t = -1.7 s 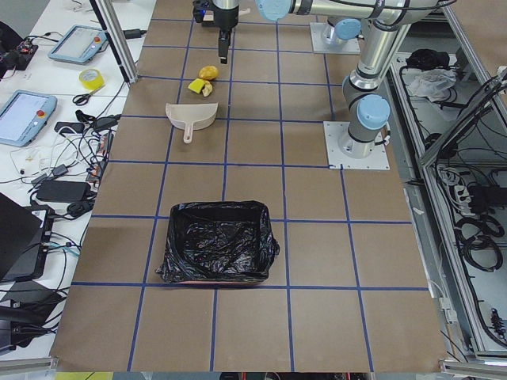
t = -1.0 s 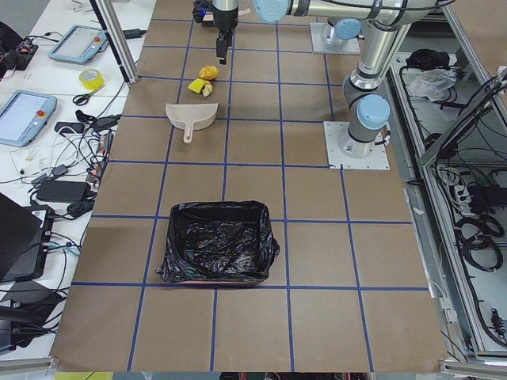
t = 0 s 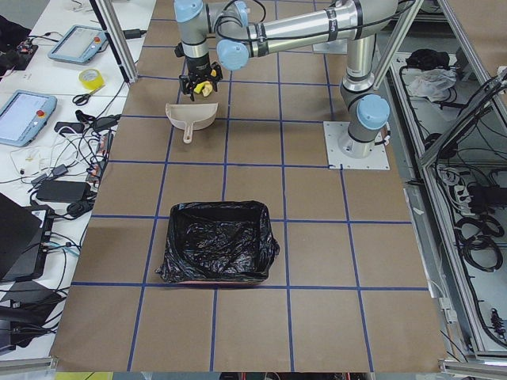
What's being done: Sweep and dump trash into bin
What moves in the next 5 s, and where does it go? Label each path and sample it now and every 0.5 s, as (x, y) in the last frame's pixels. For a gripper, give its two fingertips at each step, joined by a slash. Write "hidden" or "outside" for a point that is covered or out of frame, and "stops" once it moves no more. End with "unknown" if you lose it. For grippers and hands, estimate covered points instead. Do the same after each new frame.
hand brush with black bristles: (219, 18) (219, 18) (219, 18) (219, 18) (219, 18) (219, 18) (219, 18) (219, 18) (219, 17) (217, 26) (215, 35)
robot's left gripper: (194, 100)/(214, 91) (177, 120)/(200, 118) (175, 124)/(197, 124) (174, 129)/(195, 128) (176, 132)/(197, 131) (179, 134)/(199, 132) (186, 134)/(196, 134) stops
robot's right gripper: outside outside outside (240, 8)/outside (239, 15)/(236, 6) (240, 18)/(238, 10) (241, 20)/(238, 12) (241, 20)/(239, 15) (239, 18)/(239, 15) (235, 20)/(235, 17) (237, 36)/(237, 33)

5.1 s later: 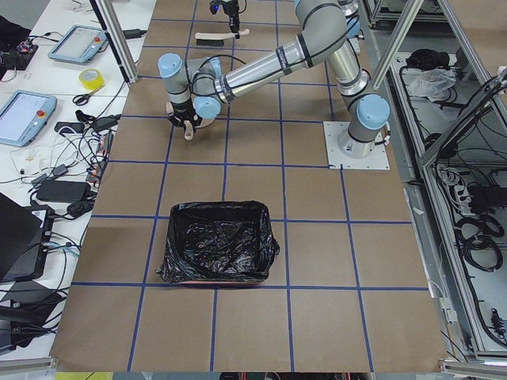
beige dustpan: (192, 116) (192, 116) (192, 116) (192, 116) (192, 116) (192, 116) (192, 116) (191, 115) (190, 114) (186, 115) (180, 119)
hand brush with black bristles: (216, 38) (220, 49) (224, 59) hidden hidden hidden hidden hidden hidden hidden (211, 21)
yellow sponge: hidden hidden hidden hidden (194, 98) hidden hidden hidden hidden hidden (191, 114)
robot's left gripper: (187, 132)/(194, 132) (187, 132)/(194, 132) (187, 132)/(194, 132) (187, 132)/(194, 132) (187, 132)/(194, 131) (186, 132)/(194, 131) (186, 132)/(194, 131) (186, 131)/(194, 131) (186, 132)/(194, 131) (185, 134)/(192, 133) (182, 144)/(190, 142)
robot's right gripper: (237, 39)/(238, 37) (244, 54)/(245, 51) (246, 63)/(247, 60) (241, 74)/(243, 71) (233, 85)/(235, 81) (229, 93)/(231, 90) (230, 101)/(232, 98) (232, 101)/(234, 98) (231, 83)/(233, 80) (232, 46)/(233, 43) (234, 20)/(234, 17)

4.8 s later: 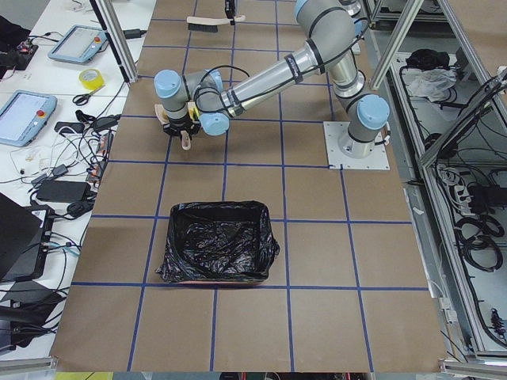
beige dustpan: (182, 116) (176, 125) (172, 136) (192, 171) (211, 206) (220, 234) (221, 247) (218, 250) (215, 252) (208, 254) (202, 254)
hand brush with black bristles: (209, 23) (214, 17) (218, 11) (217, 13) stops
orange potato-shaped item: (171, 116) (165, 126) (159, 135) hidden hidden hidden (225, 242) (220, 236) (217, 231) (221, 230) (224, 229)
yellow sponge: (191, 112) (191, 119) (192, 129) (213, 168) (234, 206) (243, 232) (241, 242) (235, 243) (230, 242) (229, 239) (228, 237)
pale curved food piece: hidden hidden hidden hidden hidden hidden (232, 240) (224, 240) (217, 239) (216, 236) (214, 233)
robot's left gripper: (183, 140)/(190, 139) (181, 151)/(189, 149) (180, 163)/(189, 160) (199, 206)/(209, 203) (216, 249)/(227, 247) (215, 275)/(227, 275) (205, 278)/(217, 279) (192, 274)/(205, 275) (187, 278)/(200, 280) (178, 279)/(191, 282) (169, 268)/(182, 270)
robot's right gripper: (233, 26)/(233, 24) (237, 13)/(238, 10) (239, 12)/(240, 10) (238, 15)/(238, 12) (237, 17)/(237, 15) (236, 18)/(236, 15) (235, 12)/(235, 4) outside outside outside outside

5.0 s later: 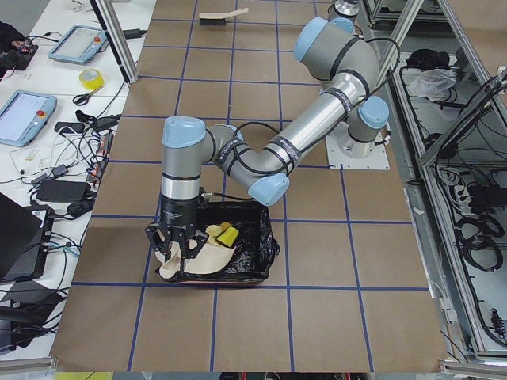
beige dustpan: (202, 255) (205, 243) (208, 230) (199, 196) (189, 162) (181, 128) (186, 114) (189, 111) (192, 116) (195, 121) (194, 121)
yellow sponge: (227, 237) (236, 250) (243, 263) stops
robot's left gripper: (169, 268)/(182, 271) (175, 262)/(188, 264) (174, 246)/(187, 249) (177, 222)/(189, 224) (170, 179)/(180, 178) (173, 150)/(182, 150) (177, 133)/(185, 132) (180, 133)/(187, 133) (183, 138)/(191, 138) stops

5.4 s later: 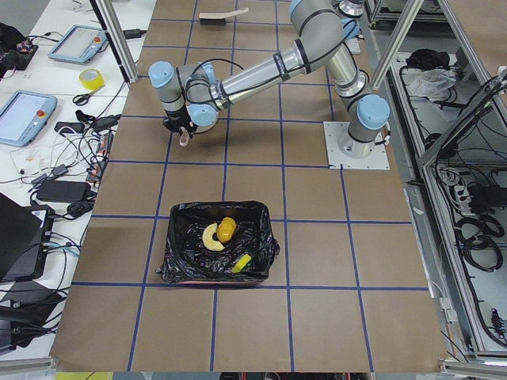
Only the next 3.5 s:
robot's left gripper: (184, 137)/(191, 137) (184, 136)/(192, 136) (177, 133)/(196, 132) (173, 113)/(196, 111) (182, 94)/(205, 86) (195, 76)/(213, 62) (222, 72)/(231, 56) (233, 71)/(236, 55)

